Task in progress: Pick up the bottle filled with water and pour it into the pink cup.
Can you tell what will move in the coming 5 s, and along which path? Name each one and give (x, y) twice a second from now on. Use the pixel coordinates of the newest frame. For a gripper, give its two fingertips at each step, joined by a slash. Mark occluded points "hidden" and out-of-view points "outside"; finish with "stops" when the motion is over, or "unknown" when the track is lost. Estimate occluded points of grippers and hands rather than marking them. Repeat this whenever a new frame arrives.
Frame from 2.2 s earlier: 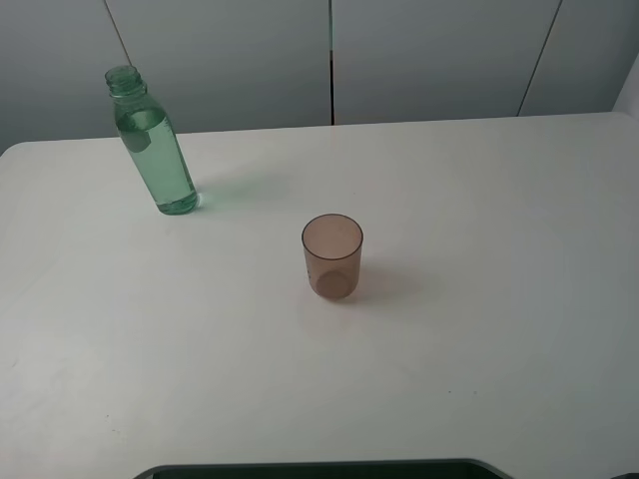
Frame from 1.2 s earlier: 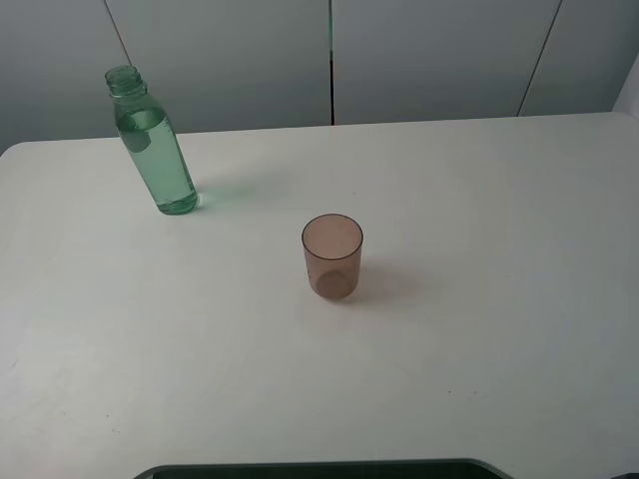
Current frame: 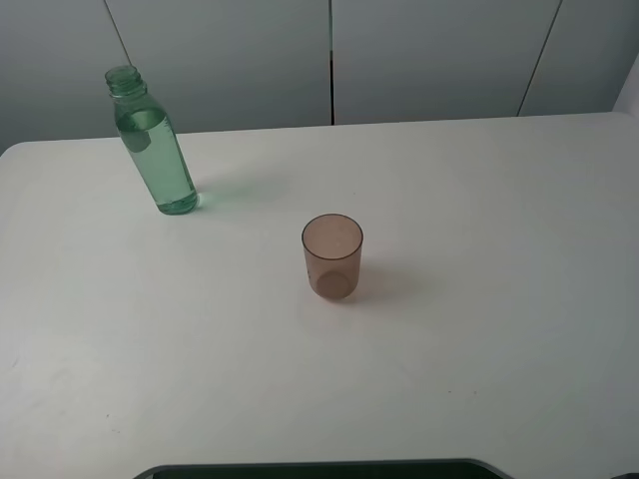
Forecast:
black robot gripper: outside outside outside (72, 123)/(1, 129) (96, 145)/(29, 145) (127, 147)/(66, 143) (149, 139)/(92, 133) (167, 137)/(115, 130) (182, 143)/(132, 132) (192, 139)/(146, 127) (194, 141)/(152, 129)

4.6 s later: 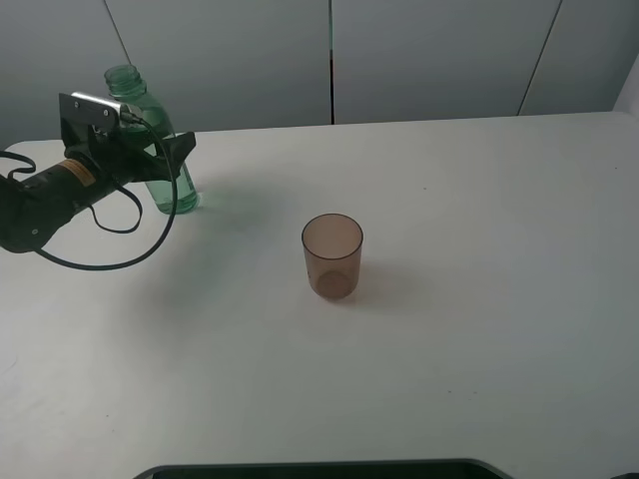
green water bottle: (153, 144) (157, 143) (159, 143) (160, 144) (161, 123) (165, 106) (199, 125) (247, 155) (261, 155) (273, 162) (274, 163)
black robot gripper: (194, 139)/(148, 127) (194, 142)/(152, 129) (195, 143)/(155, 130) (197, 143)/(159, 131) (200, 124)/(164, 112) (206, 112)/(170, 97) (238, 140)/(200, 113) (278, 181)/(241, 134) (285, 187)/(255, 129) (292, 194)/(275, 134) (289, 194)/(288, 134)

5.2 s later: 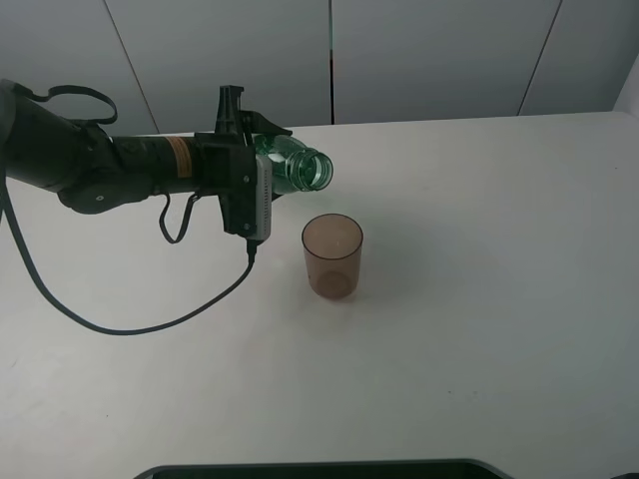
black robot gripper: (287, 193)/(292, 133) (283, 192)/(293, 132) (280, 191)/(294, 131) (278, 190)/(294, 131) (276, 190)/(293, 130) stops

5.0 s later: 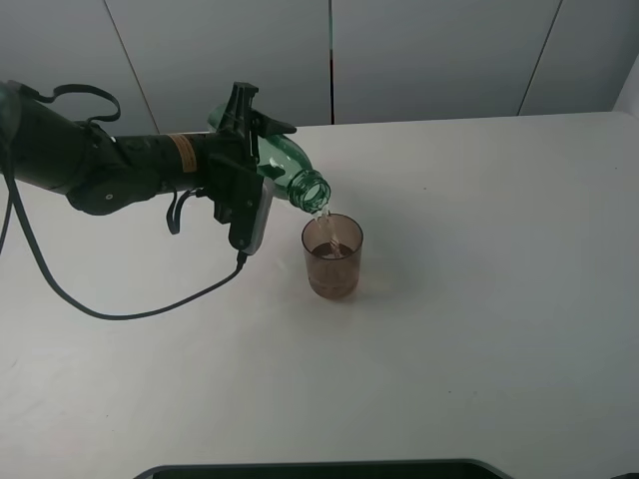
green water bottle: (269, 160) (270, 157) (272, 153) (276, 130) (236, 40) (158, 26) (108, 56) (140, 120) (147, 126) (152, 114) (160, 112)
black robot gripper: (274, 188)/(297, 130) (276, 185)/(297, 127) (279, 182)/(299, 120) (286, 162)/(294, 94) (281, 57)/(226, 18) (197, 42)/(134, 29) (141, 42)/(80, 39) (175, 116)/(127, 115) (181, 122)/(134, 120) (186, 111)/(139, 108) (193, 109)/(149, 106)

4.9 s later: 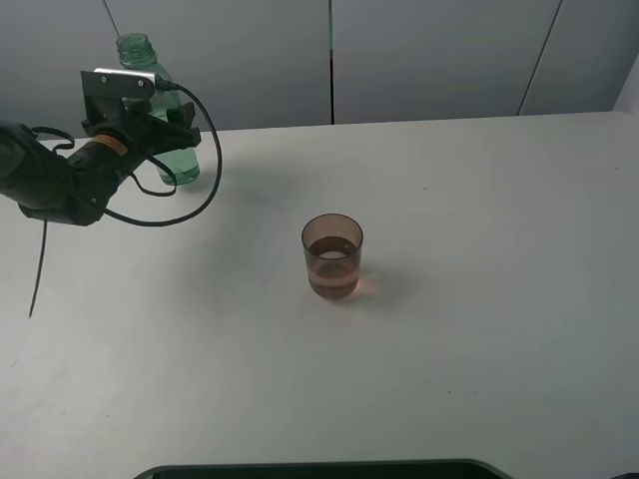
green water bottle: (160, 112) (164, 116) (169, 121) (168, 122) stops
black robot gripper: (193, 109)/(148, 106) (197, 113)/(152, 110) (201, 118)/(157, 114) (197, 101)/(149, 96) (191, 77)/(138, 72) (184, 53)/(127, 48) (128, 22)/(65, 18) (57, 29)/(11, 30) (22, 60)/(0, 65) outside outside

